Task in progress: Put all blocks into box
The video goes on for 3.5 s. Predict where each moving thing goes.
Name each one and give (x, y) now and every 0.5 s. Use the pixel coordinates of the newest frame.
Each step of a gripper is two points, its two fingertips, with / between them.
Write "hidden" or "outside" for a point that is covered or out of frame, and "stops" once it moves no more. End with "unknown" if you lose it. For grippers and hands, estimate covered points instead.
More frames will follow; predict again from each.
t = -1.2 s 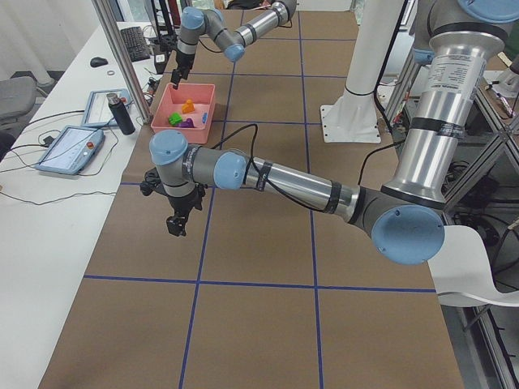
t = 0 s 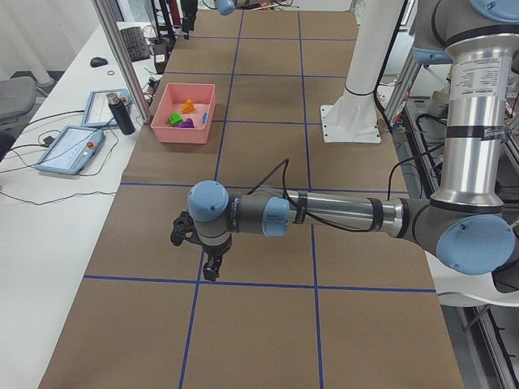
robot's right gripper: (194, 32)/(197, 25) (218, 13)/(218, 6) (249, 8)/(248, 1) (261, 8)/(261, 1) (260, 9)/(261, 2) (260, 9)/(260, 3) stops

